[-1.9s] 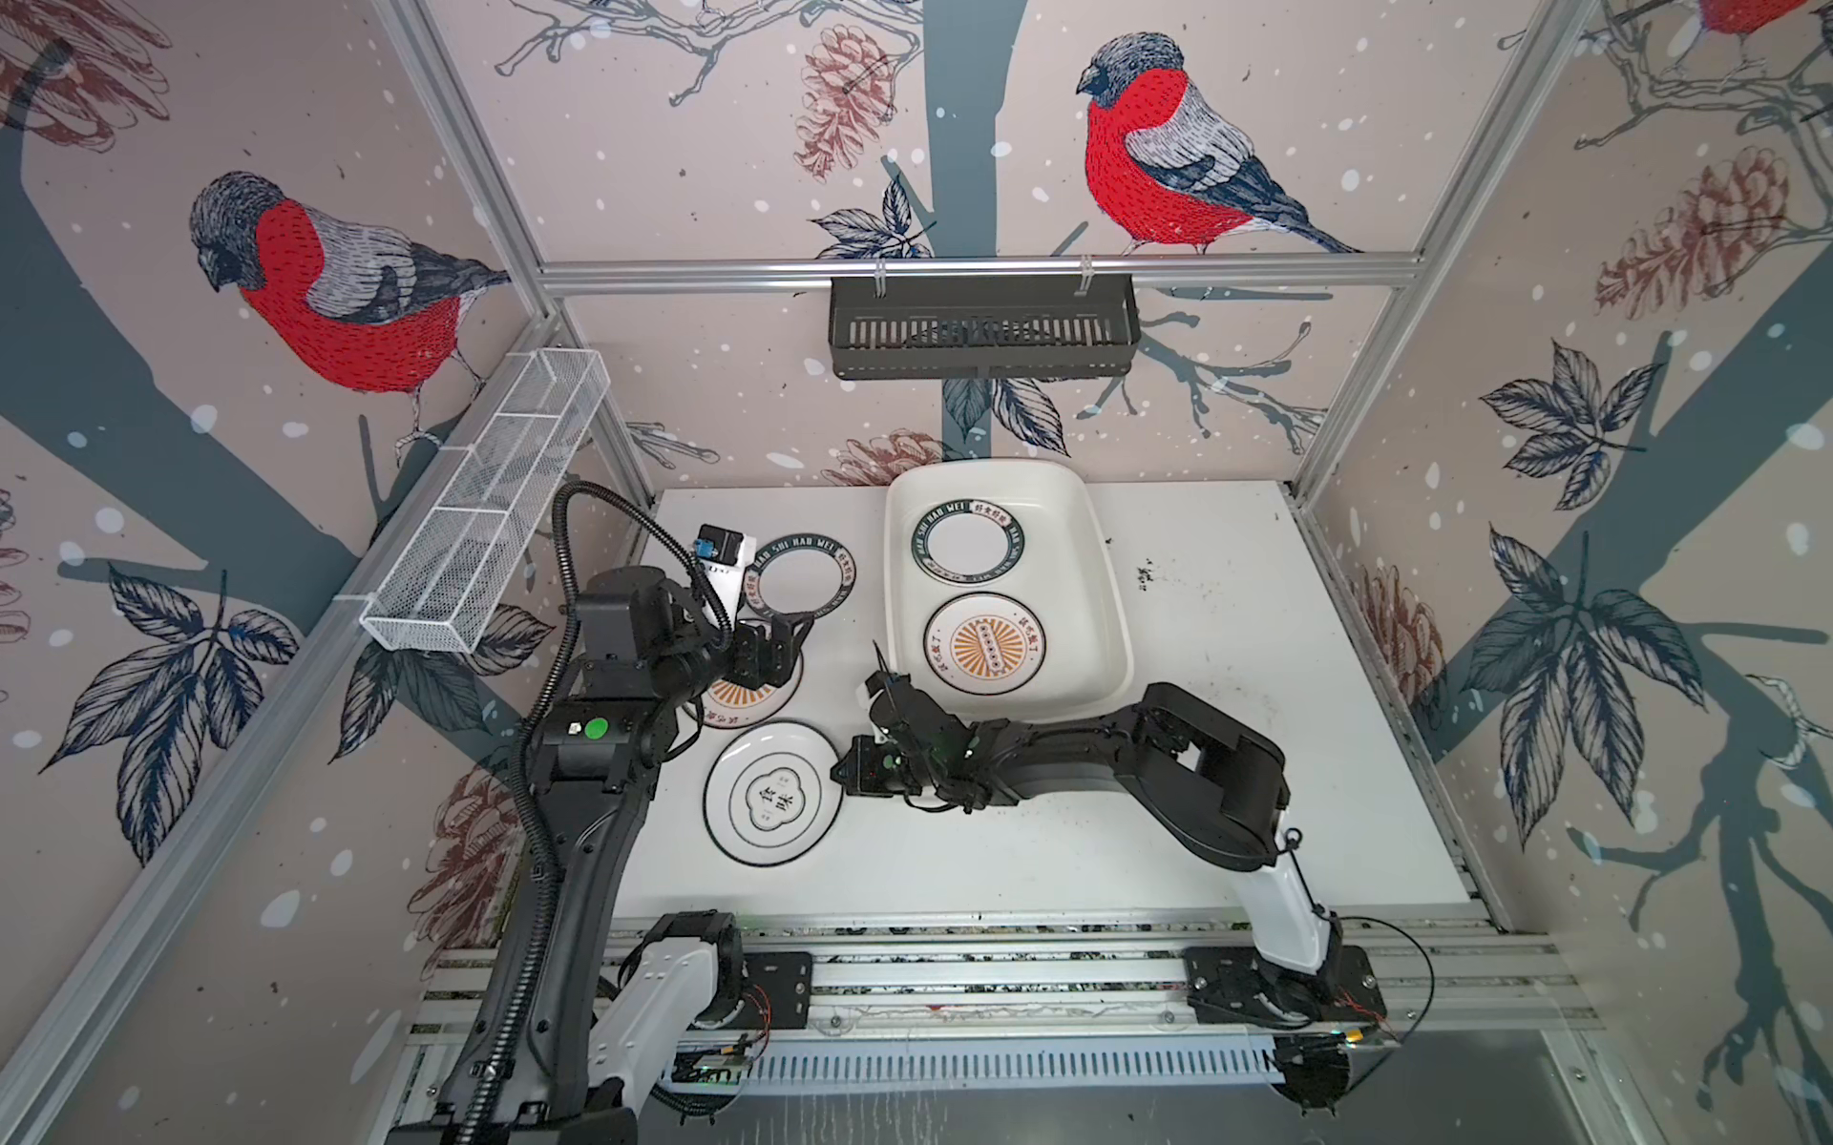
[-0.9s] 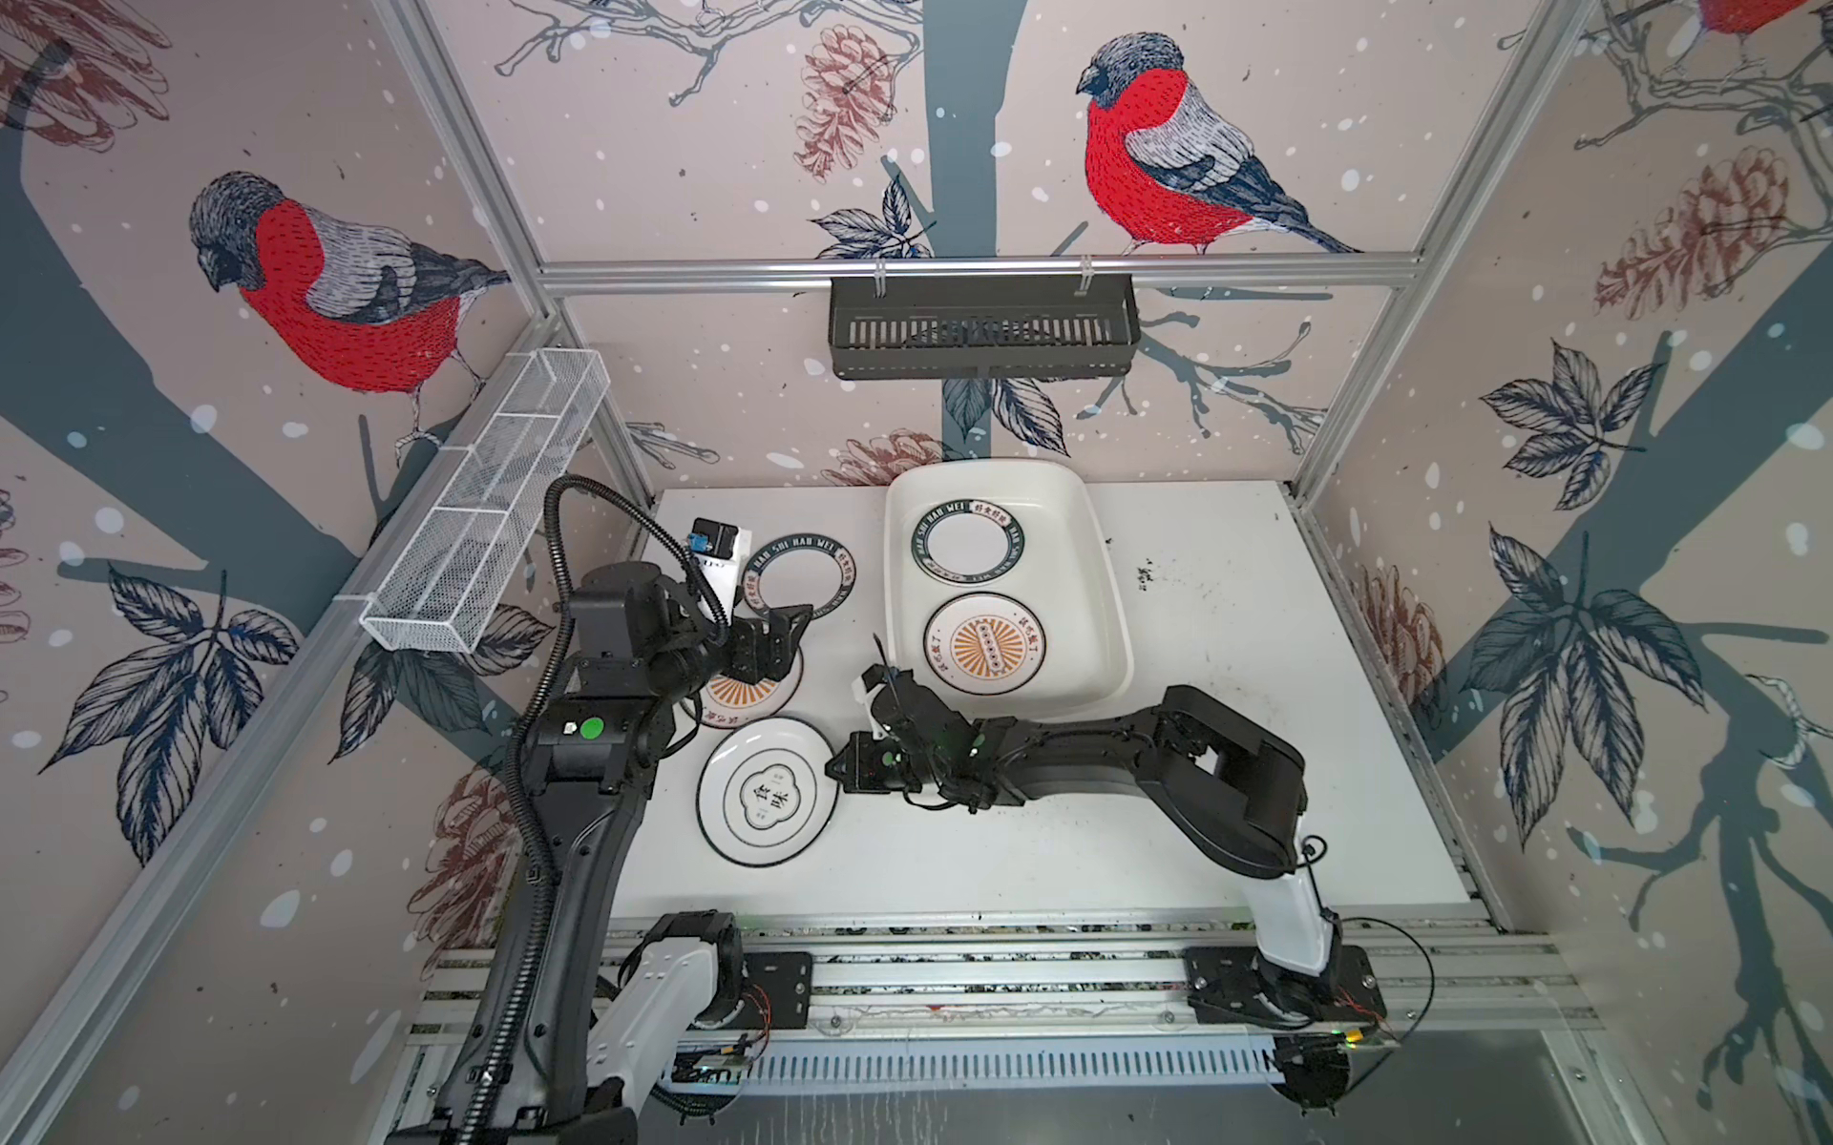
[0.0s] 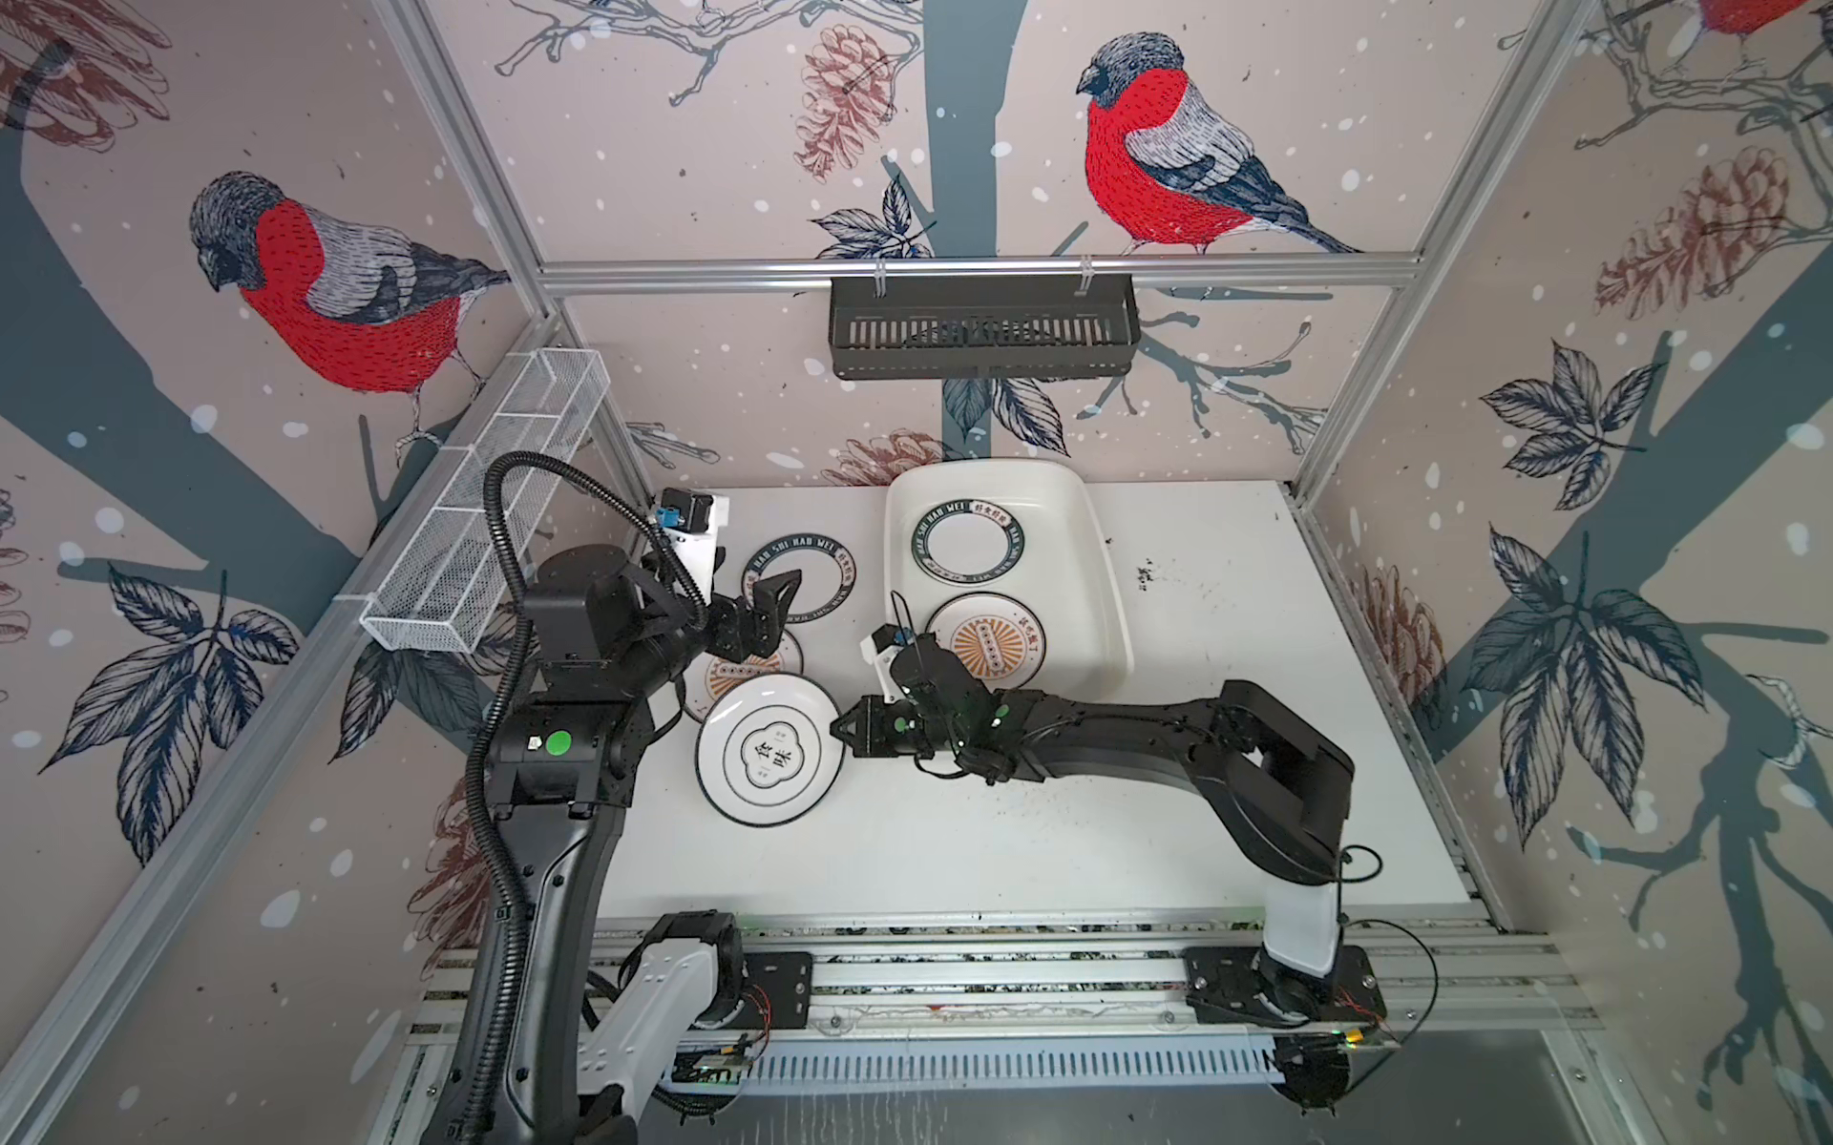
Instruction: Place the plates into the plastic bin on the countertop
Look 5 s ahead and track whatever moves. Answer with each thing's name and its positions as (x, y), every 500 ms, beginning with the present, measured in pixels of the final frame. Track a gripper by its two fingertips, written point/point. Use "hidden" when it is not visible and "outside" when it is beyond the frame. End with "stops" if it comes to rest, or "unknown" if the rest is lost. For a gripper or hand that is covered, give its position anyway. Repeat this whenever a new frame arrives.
white plate with thin black rim: (770, 750) (822, 676) (968, 610) (988, 617) (994, 629) (1000, 639) stops
robot's left gripper: (730, 552)/(799, 575) (741, 561)/(806, 584) (765, 581)/(823, 603) stops
robot's right gripper: (831, 727)/(833, 727) (891, 658)/(893, 658) (1031, 606)/(1033, 607) (1064, 611)/(1066, 611) (1056, 628)/(1058, 629) stops

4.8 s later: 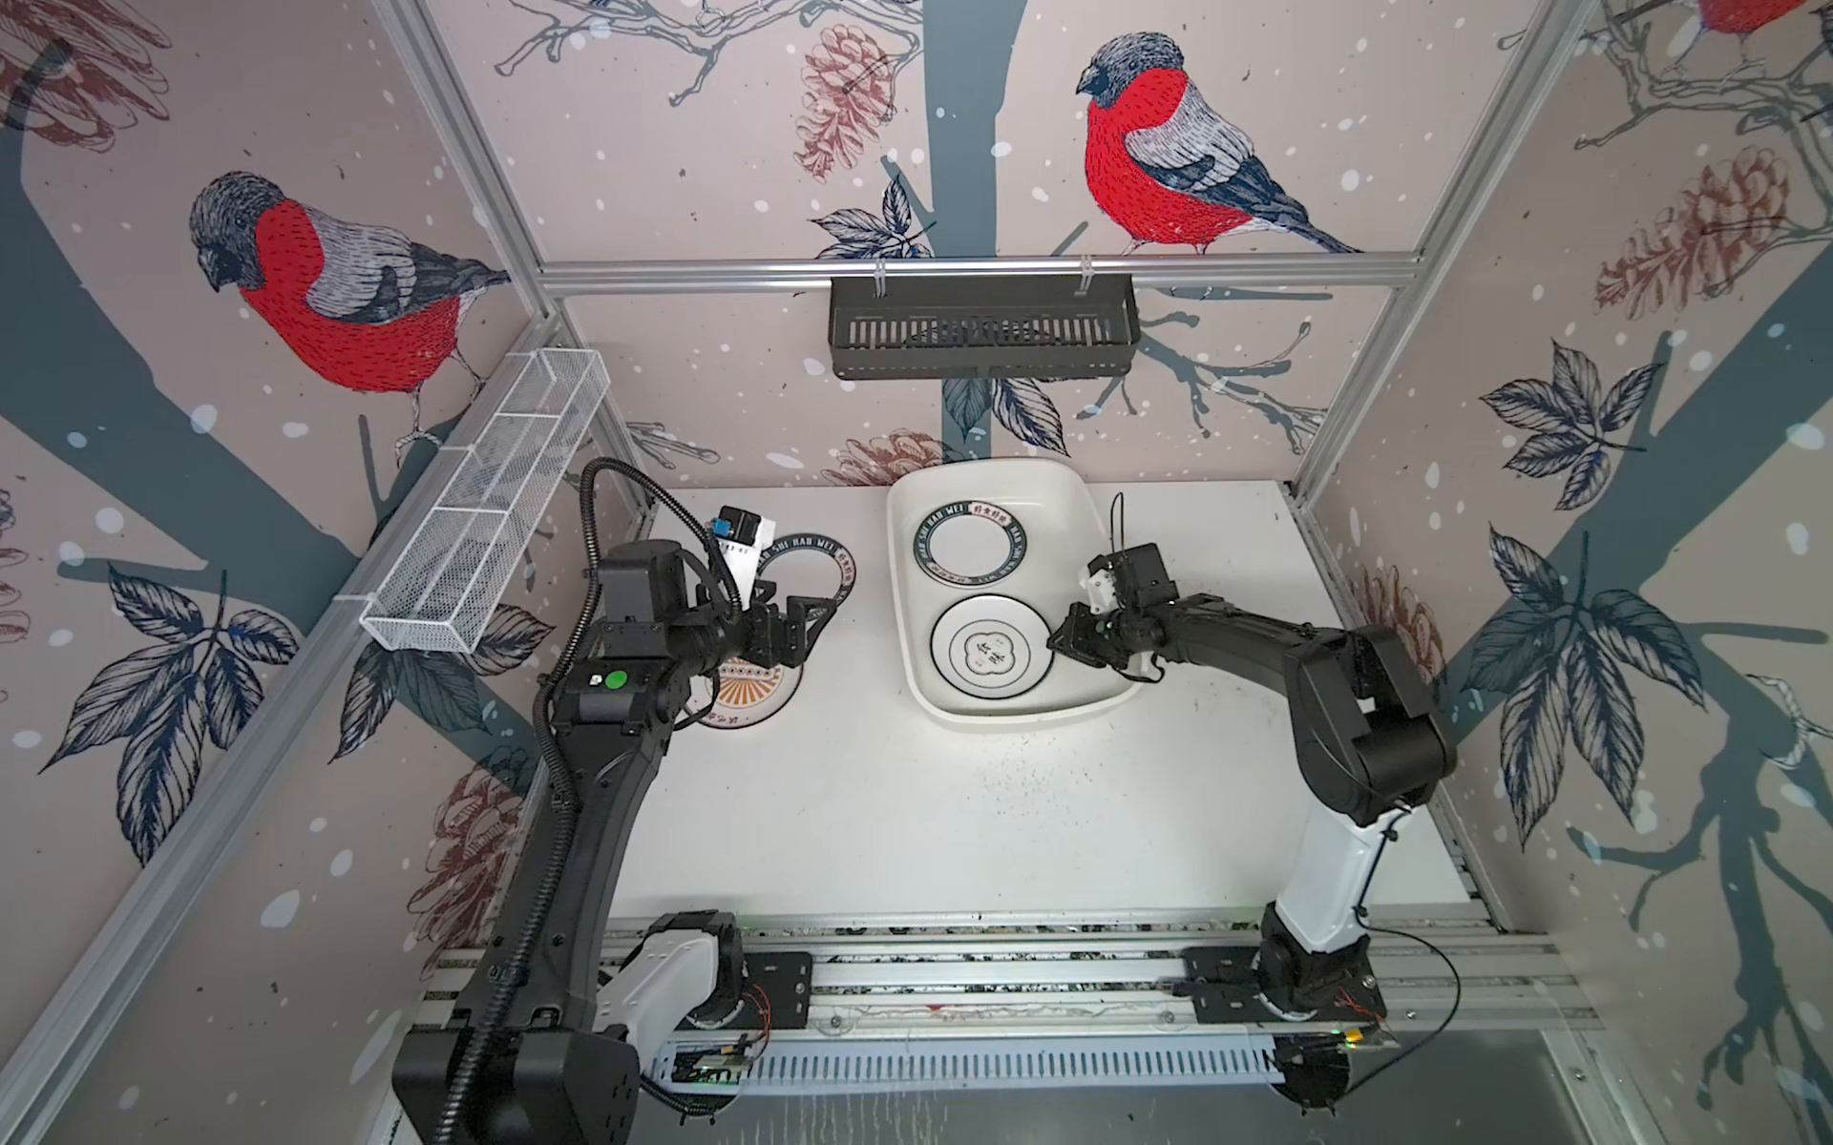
orange sunburst plate: (742, 673) (742, 673) (742, 673) (742, 673) (742, 673) (742, 673) (742, 673) (742, 673) (756, 670) (773, 670) (795, 672)
robot's left gripper: (780, 587)/(834, 605) (746, 597)/(807, 598) (729, 672)/(791, 649) (692, 709)/(750, 672) (672, 726)/(726, 684) (678, 715)/(730, 677) (687, 714)/(737, 678) (686, 701)/(733, 670) (703, 687)/(745, 664) (720, 678)/(759, 661) (744, 678)/(783, 666)
robot's right gripper: (1047, 642)/(1053, 645) (1056, 602)/(1066, 605) (1089, 581)/(1101, 585) (1093, 602)/(1104, 607) (1096, 609)/(1108, 614) stops

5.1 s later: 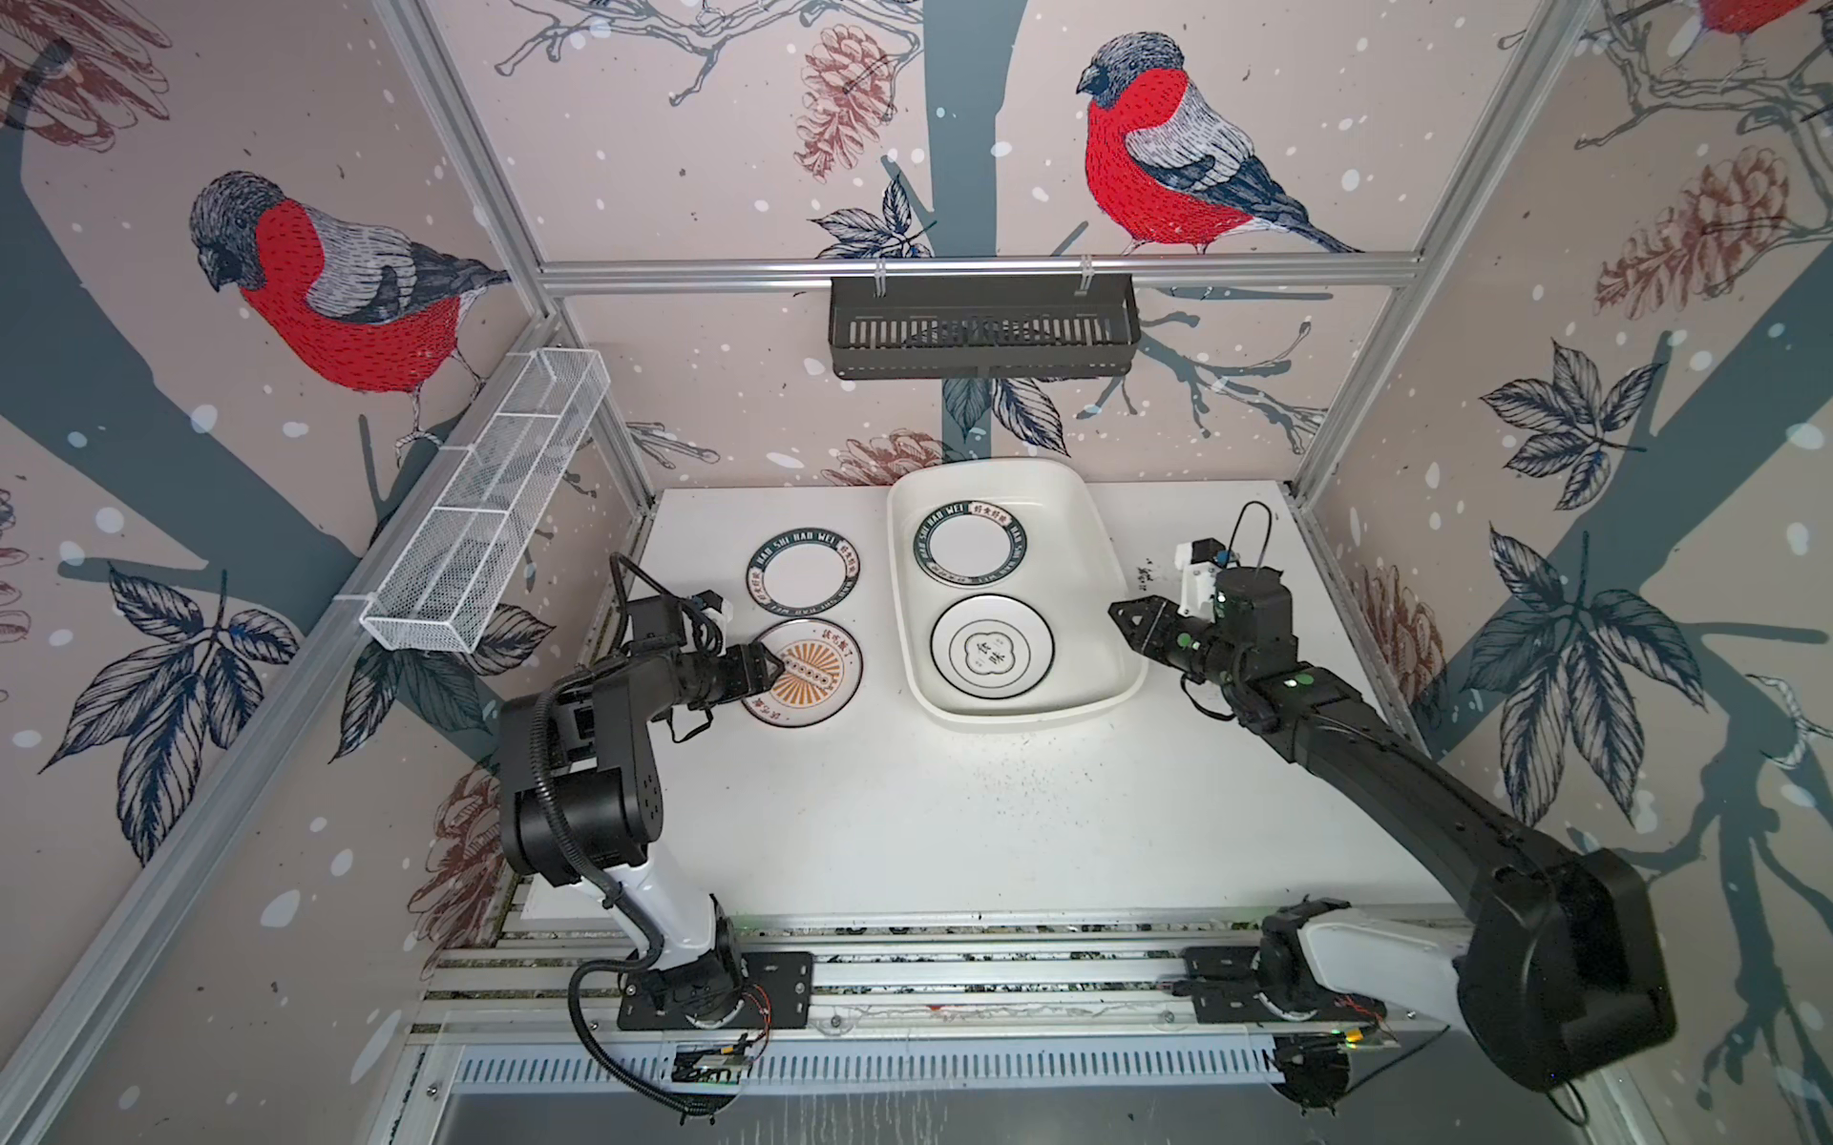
orange sunburst plate: (799, 673) (811, 670) (813, 670) (813, 670) (813, 670) (814, 670) (819, 670) (804, 660) (794, 643) (794, 622) (805, 605)
robot's left gripper: (746, 678)/(785, 666) (757, 675)/(790, 664) (755, 673)/(780, 664) (759, 671)/(776, 663) (761, 670)/(772, 665) (761, 670)/(769, 666) (764, 667)/(766, 666) (749, 647)/(751, 647) (738, 627)/(740, 626) (738, 608)/(740, 608) (742, 592)/(744, 591)
robot's right gripper: (1111, 607)/(1120, 612) (1112, 608)/(1121, 613) (1112, 609)/(1122, 614) (1111, 611)/(1121, 615) (1110, 611)/(1120, 616) (1109, 612)/(1119, 617) (1109, 611)/(1119, 617) (1109, 610)/(1118, 615) (1108, 609)/(1118, 615) (1090, 606)/(1104, 613) (1049, 599)/(1063, 605)

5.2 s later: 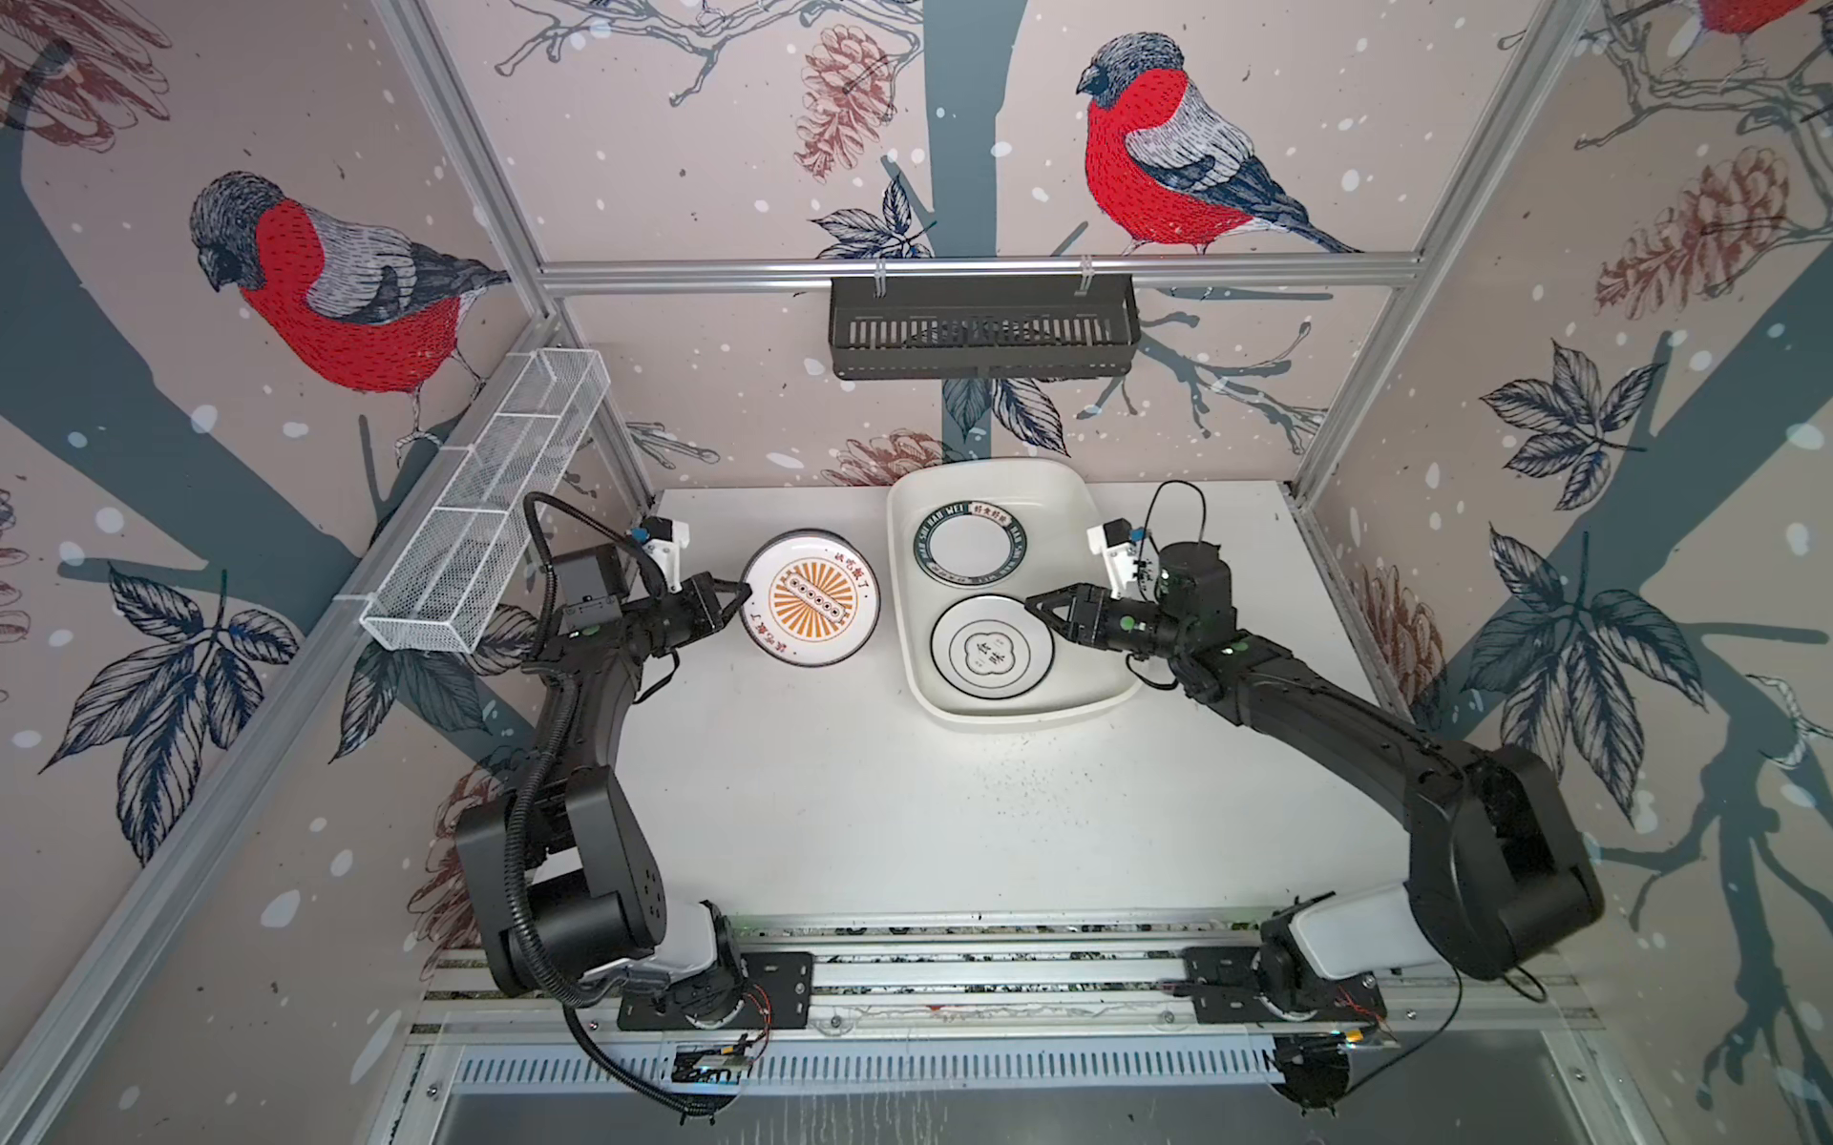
orange sunburst plate: (811, 598) (859, 602) (893, 604) (902, 606) (905, 610) (928, 599) (988, 578) (1017, 609) (1024, 625) (1013, 636) (1007, 639)
robot's left gripper: (751, 588)/(752, 587) (796, 578)/(797, 578) (831, 578)/(832, 578) (842, 580)/(843, 580) (843, 583)/(844, 584) (835, 581)/(855, 586) stops
robot's right gripper: (1021, 604)/(1034, 609) (975, 618)/(987, 619) (961, 618)/(975, 617) (960, 617)/(967, 617) (962, 618)/(963, 618) (971, 613)/(972, 613) (1047, 594)/(1048, 594) (1077, 615)/(1079, 616) (1073, 629)/(1075, 630) (1060, 637)/(1061, 637) (1054, 640)/(1056, 641)

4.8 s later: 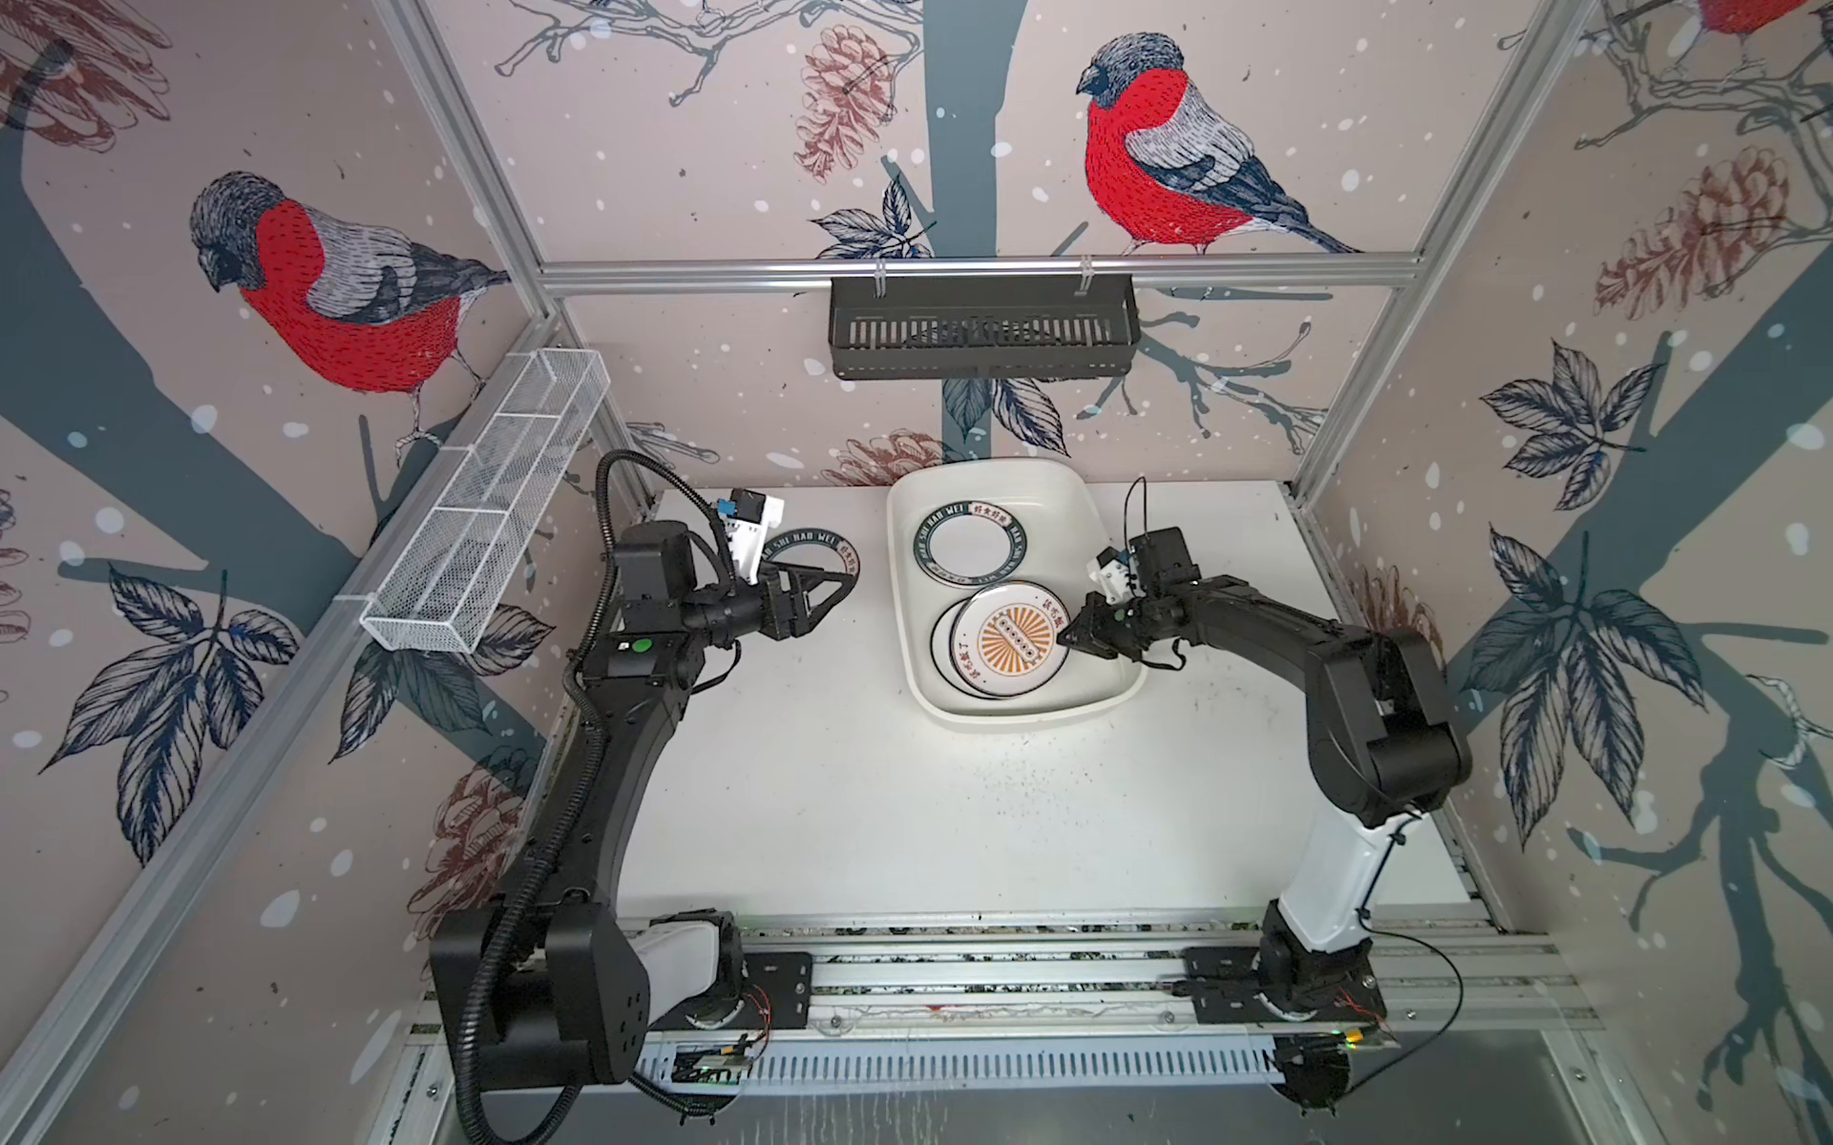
robot's left gripper: (827, 573)/(852, 581) (827, 573)/(852, 581) (829, 574)/(854, 583) (825, 587)/(854, 592) (788, 603)/(822, 588) (777, 623)/(805, 596) (761, 621)/(788, 593) (752, 610)/(778, 583) (745, 598)/(771, 575) stops
robot's right gripper: (1057, 639)/(1058, 640) (1052, 642)/(1057, 645) (1053, 643)/(1060, 647) (1057, 638)/(1064, 641) (1075, 608)/(1082, 611) (1093, 610)/(1100, 613) stops

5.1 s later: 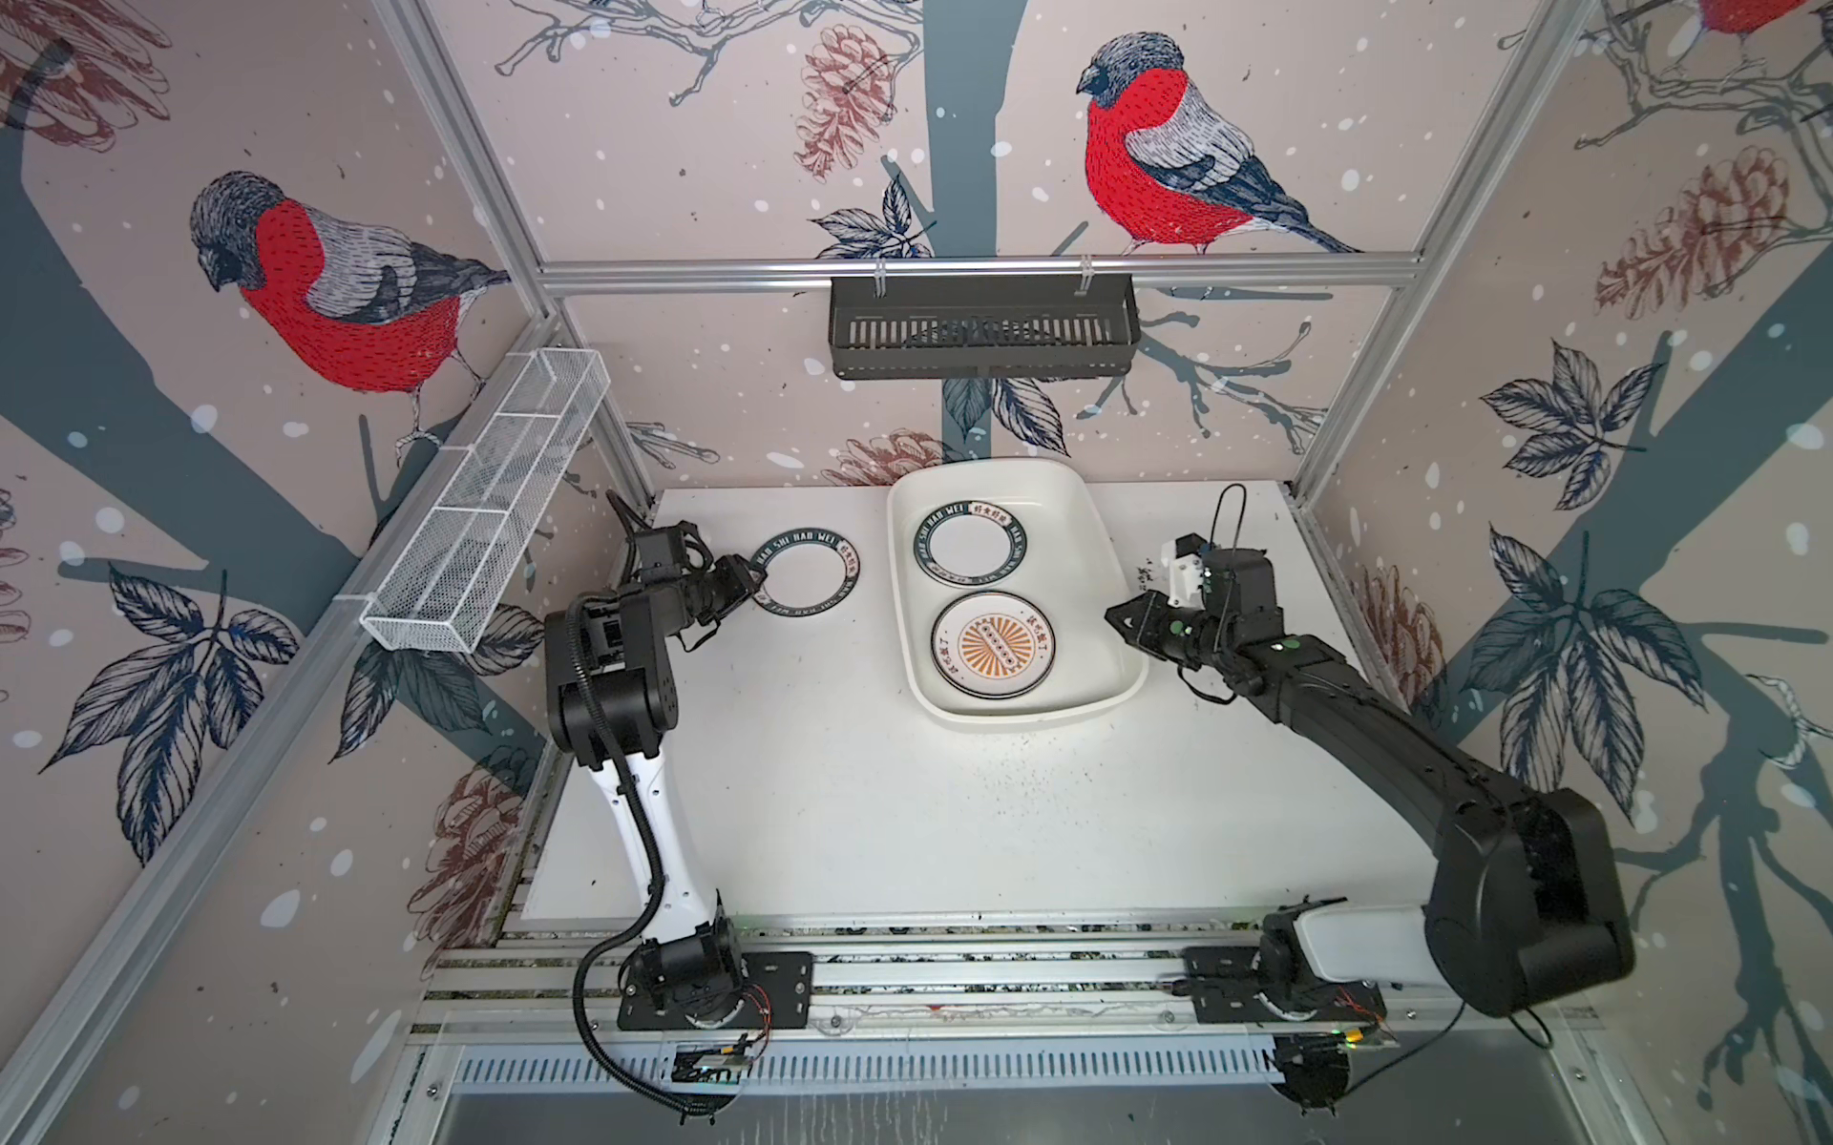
white plate with dark green rim: (802, 572) (802, 572) (802, 572) (805, 572) (812, 572) (805, 567) (794, 554) (809, 539) (831, 523) (883, 518) (922, 527)
robot's left gripper: (746, 586)/(765, 571) (752, 581)/(767, 569) (755, 579)/(765, 571) (758, 579)/(763, 574) (764, 577)/(766, 576) (752, 574)/(753, 573) (746, 561)/(747, 560) (746, 550)/(746, 548) (779, 529)/(780, 528) (831, 509)/(832, 508) (878, 545)/(880, 545)
robot's right gripper: (1107, 613)/(1113, 616) (1105, 613)/(1111, 617) (1104, 615)/(1110, 619) (1104, 620)/(1110, 623) (1105, 618)/(1110, 622) (1106, 618)/(1112, 622) (1106, 616)/(1113, 620) (1099, 600)/(1110, 607) (1090, 591)/(1102, 598) (1085, 581)/(1100, 589) (1080, 602)/(1096, 608)

